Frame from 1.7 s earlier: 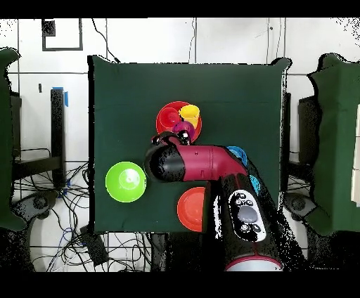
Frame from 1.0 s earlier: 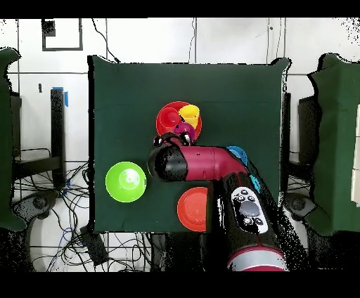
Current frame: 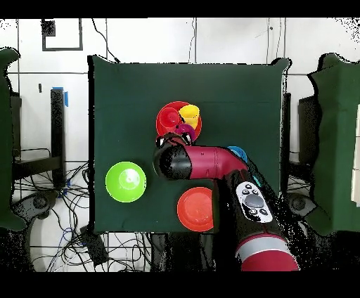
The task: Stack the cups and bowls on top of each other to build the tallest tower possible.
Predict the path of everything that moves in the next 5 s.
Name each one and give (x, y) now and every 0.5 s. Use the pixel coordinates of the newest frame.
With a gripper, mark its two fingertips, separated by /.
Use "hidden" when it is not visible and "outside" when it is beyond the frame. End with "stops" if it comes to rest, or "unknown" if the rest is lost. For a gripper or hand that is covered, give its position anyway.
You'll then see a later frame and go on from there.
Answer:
gripper: (175, 134)/(175, 134) (172, 131)/(172, 131) (172, 130)/(172, 130) (172, 130)/(172, 130) (174, 131)/(174, 131) (175, 131)/(175, 131) (173, 129)/(173, 129) (171, 129)/(174, 128) (167, 128)/(178, 126) (167, 127)/(178, 125) (172, 122)/(183, 120)

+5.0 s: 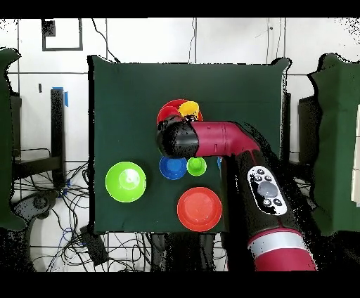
gripper: (171, 123)/(183, 120) (173, 107)/(185, 104) (171, 88)/(184, 85) (168, 72)/(182, 70) (168, 64)/(181, 61) (172, 64)/(185, 61) (179, 67)/(191, 64) (190, 63)/(203, 61) (195, 61)/(208, 59) (193, 66)/(206, 64) (192, 68)/(205, 66)

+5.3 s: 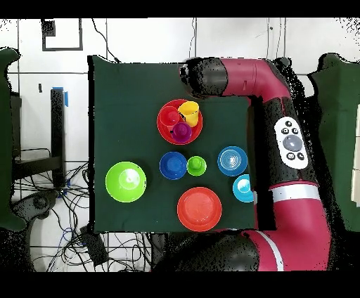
gripper: (193, 73)/(205, 71) (193, 79)/(205, 76) (193, 79)/(205, 77) (194, 85)/(205, 83) (194, 90)/(206, 87) (195, 91)/(206, 89) (196, 92)/(208, 89) (200, 92)/(212, 90) (200, 88)/(212, 85) (198, 82)/(210, 79) (197, 83)/(208, 81)

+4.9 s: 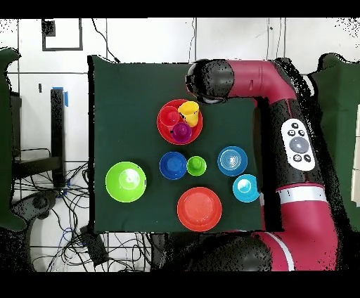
gripper: (198, 82)/(209, 80) (194, 86)/(206, 84) (192, 89)/(203, 86) (192, 89)/(203, 87) (193, 91)/(204, 88) (195, 92)/(206, 89) (196, 93)/(208, 90) (196, 93)/(208, 91) (196, 94)/(207, 91) (194, 96)/(206, 93) (192, 98)/(203, 96)

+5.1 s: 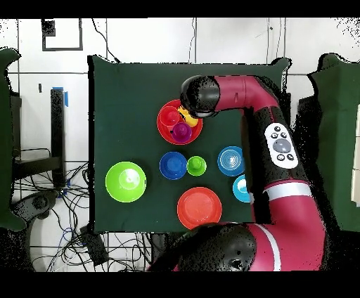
gripper: (192, 99)/(203, 97) (188, 109)/(199, 106) (188, 106)/(200, 104) (191, 103)/(202, 100) (197, 90)/(208, 87) (200, 83)/(211, 81) (199, 83)/(211, 80) (208, 85)/(220, 83) (219, 89)/(232, 88) (226, 92)/(238, 90) (224, 100)/(237, 98)

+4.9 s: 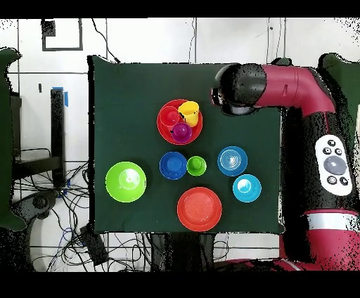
gripper: (224, 98)/(237, 96) (219, 112)/(231, 110) (218, 116)/(230, 114) (223, 121)/(236, 119) (228, 119)/(240, 117) (223, 116)/(235, 113) (211, 122)/(223, 120) (212, 127)/(224, 125) (236, 136)/(248, 134) (262, 147)/(275, 146) (277, 153)/(291, 154)

